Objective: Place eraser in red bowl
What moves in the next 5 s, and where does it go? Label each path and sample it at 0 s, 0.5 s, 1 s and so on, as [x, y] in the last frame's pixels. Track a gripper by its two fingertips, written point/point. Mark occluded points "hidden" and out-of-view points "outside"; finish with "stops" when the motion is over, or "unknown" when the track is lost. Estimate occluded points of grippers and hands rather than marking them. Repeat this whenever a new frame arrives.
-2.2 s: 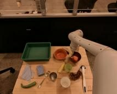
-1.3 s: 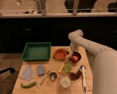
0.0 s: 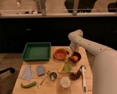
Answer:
robot's right gripper: [77, 52]/[70, 57] [77, 52]/[70, 57] [77, 52]/[70, 57] [75, 48]/[68, 54] [73, 45]/[68, 51] [73, 45]/[69, 51] [73, 45]/[69, 51] [73, 45]/[69, 51] [74, 47]/[70, 53] [74, 48]/[70, 54] [73, 49]/[69, 55]

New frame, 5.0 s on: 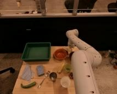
whiteboard eraser: [68, 52] [68, 52] [68, 52] [68, 52] [68, 50] [67, 49] [67, 47] [68, 47] [67, 47] [67, 49] [66, 50]
robot's right gripper: [73, 49]/[69, 55] [72, 50]/[69, 56] [71, 50]/[68, 56] [70, 51]/[68, 55] [69, 52]/[69, 52] [70, 51]/[70, 51] [70, 50]/[70, 50] [71, 49]/[70, 49] [71, 49]/[70, 50] [72, 51]/[72, 52] [71, 53]/[71, 53]

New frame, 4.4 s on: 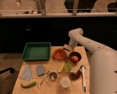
whiteboard eraser: [68, 48] [67, 50] [66, 52] [63, 53] [60, 54] [60, 55] stops
robot's right gripper: [72, 51]/[71, 52] [72, 53]/[71, 53] [70, 54]/[70, 55] [67, 56]/[66, 56] [64, 56]/[64, 57] [64, 56]/[64, 57] [65, 54]/[63, 59] [65, 52]/[62, 61] stops

